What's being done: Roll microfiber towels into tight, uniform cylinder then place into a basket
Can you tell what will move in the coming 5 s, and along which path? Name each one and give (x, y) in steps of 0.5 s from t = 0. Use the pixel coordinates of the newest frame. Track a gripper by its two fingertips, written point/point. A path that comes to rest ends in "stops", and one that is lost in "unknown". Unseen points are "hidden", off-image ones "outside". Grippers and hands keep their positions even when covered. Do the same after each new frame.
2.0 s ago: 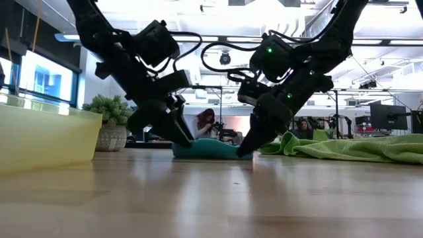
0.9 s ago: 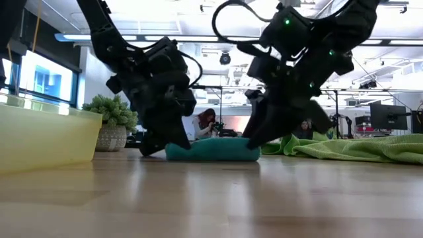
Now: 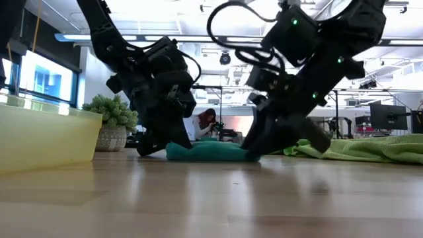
teal microfiber towel: (212, 151) (208, 151) (204, 151) (203, 147) (206, 149) (208, 150) (209, 150) (208, 149) (206, 149) (203, 149) (205, 146)
robot's left gripper: (186, 157)/(188, 154) (186, 158)/(189, 153) (184, 159)/(186, 153) (177, 135)/(177, 130) (190, 126)/(188, 128) (182, 159)/(182, 161) (183, 161)/(183, 160) (183, 160)/(183, 160) (183, 161)/(183, 160) (180, 149)/(181, 146) (185, 125)/(181, 124)
robot's right gripper: (246, 157)/(242, 151) (240, 155)/(236, 146) (231, 157)/(228, 152) (231, 157)/(230, 157) (234, 154)/(234, 154) (237, 154)/(237, 157) (261, 112)/(253, 115) (252, 125)/(246, 123) (235, 150)/(230, 144) (230, 157)/(227, 154) (232, 156)/(231, 156)

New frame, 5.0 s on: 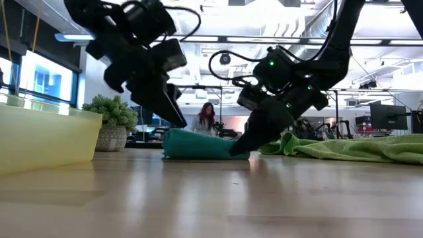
robot's left gripper: (185, 125)/(181, 124) (183, 140)/(183, 144) (180, 157)/(181, 158) (180, 159)/(181, 158) (180, 159)/(181, 158) (180, 159)/(182, 158) (181, 140)/(181, 139) (189, 119)/(188, 119) (178, 153)/(180, 157) (181, 159)/(182, 158) (182, 158)/(184, 157)
robot's right gripper: (232, 156)/(231, 156) (232, 156)/(232, 157) (245, 141)/(243, 144) (252, 124)/(244, 123) (243, 130)/(239, 128) (240, 150)/(234, 145) (234, 156)/(233, 154) (235, 155)/(235, 155) (232, 154)/(232, 156) (250, 120)/(245, 125) (236, 137)/(234, 134)

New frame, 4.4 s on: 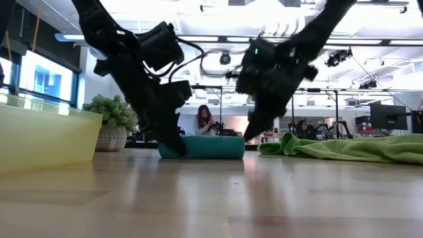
teal microfiber towel: (202, 147) (201, 147) (200, 146) (199, 145) (201, 148) (203, 150) (202, 148) (194, 109) (102, 60) hidden hidden
robot's left gripper: (180, 159)/(182, 159) (182, 158)/(184, 157) (182, 158)/(184, 157) (176, 131)/(174, 132) (207, 117)/(205, 121) (203, 150)/(204, 155) (203, 157)/(204, 158) (201, 118)/(201, 118) (128, 44)/(128, 43) outside outside
robot's right gripper: (247, 132)/(245, 138) (239, 133)/(235, 130) (225, 155)/(224, 151) (227, 153)/(228, 155) (225, 144)/(228, 150) (225, 143)/(227, 150) (243, 133)/(244, 140) (269, 131)/(270, 133) (278, 136)/(279, 137) (275, 134)/(277, 136) (273, 133)/(275, 134)

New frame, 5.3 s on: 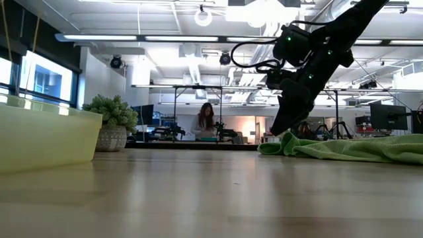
lime green microfiber towel: (370, 149) (370, 149) (370, 149) (370, 149) (370, 149) (371, 149) (373, 149) (372, 149) (371, 149) (367, 149) (297, 127)
robot's left gripper: outside outside (3, 52)/outside (161, 60)/(162, 51) (199, 68)/(203, 62) (205, 80)/(210, 75) (207, 76)/(213, 71) (207, 77)/(212, 71) (207, 77)/(212, 72) (208, 77)/(212, 72) (216, 61)/(219, 56)
robot's right gripper: (272, 132)/(274, 134) (273, 132)/(275, 135) (273, 133)/(275, 134) (272, 132)/(274, 134) (266, 127)/(268, 130) (300, 147)/(305, 149) (318, 152)/(323, 151) (311, 133)/(314, 133) (321, 152)/(330, 149) (319, 144)/(320, 144) (269, 74)/(269, 74)

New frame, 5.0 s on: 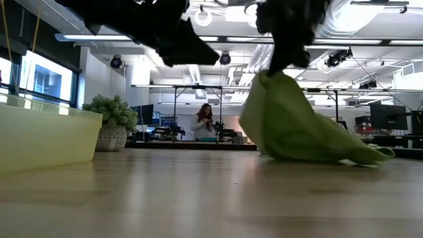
lime green microfiber towel: (297, 127) (257, 107) (238, 98) (233, 97) (233, 92) (235, 86) (241, 75) (250, 75) (245, 86) (211, 106) (205, 136)
robot's left gripper: (216, 61)/(219, 56) (218, 52)/(222, 48) (218, 59)/(223, 65) (212, 53)/(221, 57) (213, 70)/(222, 71) (226, 82)/(230, 82) (226, 93)/(230, 93) (227, 90)/(227, 90) (187, 69)/(187, 69) (142, 34)/(142, 34) (161, 98)/(161, 98)
robot's right gripper: (269, 74)/(269, 74) (246, 33)/(246, 33) (238, 24)/(238, 24) (236, 24)/(236, 24) (234, 12)/(235, 12) outside outside outside outside (264, 46)/(264, 46) (280, 99)/(276, 105)

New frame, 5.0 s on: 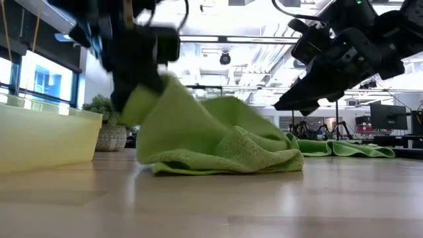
lime green microfiber towel: (205, 136) (200, 135) (195, 134) (191, 135) (188, 137) (184, 137) (182, 137) (180, 137) (176, 137) stops
robot's left gripper: (161, 98)/(161, 98) (179, 104)/(179, 104) (162, 92)/(162, 92) (156, 91)/(156, 91) (155, 92)/(155, 92) (154, 95)/(154, 95) stops
robot's right gripper: (280, 99)/(276, 105) (248, 97)/(243, 105) (236, 135)/(234, 129) (234, 100)/(232, 102) (209, 129)/(206, 127) (206, 144)/(206, 138) (201, 140)/(200, 135) (199, 145)/(197, 138) (193, 143)/(192, 137) (191, 141)/(191, 137) (187, 136)/(187, 131)

